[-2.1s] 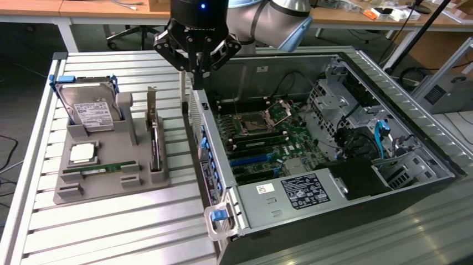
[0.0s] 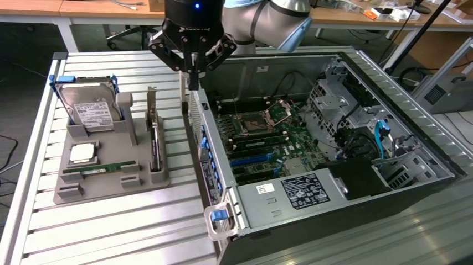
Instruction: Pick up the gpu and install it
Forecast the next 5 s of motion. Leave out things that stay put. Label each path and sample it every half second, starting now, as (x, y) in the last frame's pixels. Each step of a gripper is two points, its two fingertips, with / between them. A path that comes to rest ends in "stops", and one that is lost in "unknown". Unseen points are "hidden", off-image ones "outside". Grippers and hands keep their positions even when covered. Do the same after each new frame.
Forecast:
gripper: (193, 85)/(193, 85) (193, 85)/(192, 85) (192, 85)/(192, 85) (191, 85)/(191, 85) (190, 85)/(189, 85) (189, 86)/(188, 86) (188, 86)/(187, 86) (186, 86)/(186, 86) stops

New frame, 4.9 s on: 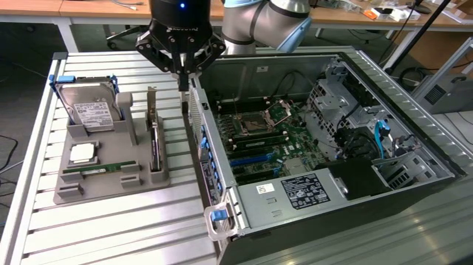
gripper: (183, 86)/(183, 86) (182, 86)/(182, 86) (181, 86)/(181, 86) (180, 86)/(180, 86) (179, 87)/(179, 87) (178, 87)/(177, 87) (177, 87)/(176, 87) (173, 87)/(173, 87) (168, 88)/(168, 88) stops

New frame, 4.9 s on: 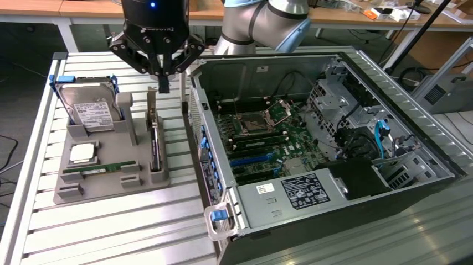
gripper: (165, 88)/(164, 88) (163, 88)/(162, 88) (161, 89)/(161, 89) (159, 89)/(159, 89) (157, 89)/(156, 89) (154, 89)/(154, 89) (151, 90)/(151, 90) stops

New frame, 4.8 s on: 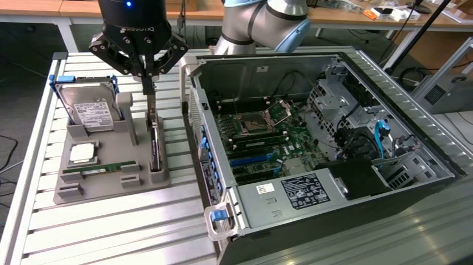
gripper: (149, 90)/(149, 90) (155, 89)/(143, 90) (159, 89)/(138, 90) (159, 89)/(138, 90) (160, 89)/(139, 90) (160, 91)/(139, 92) stops

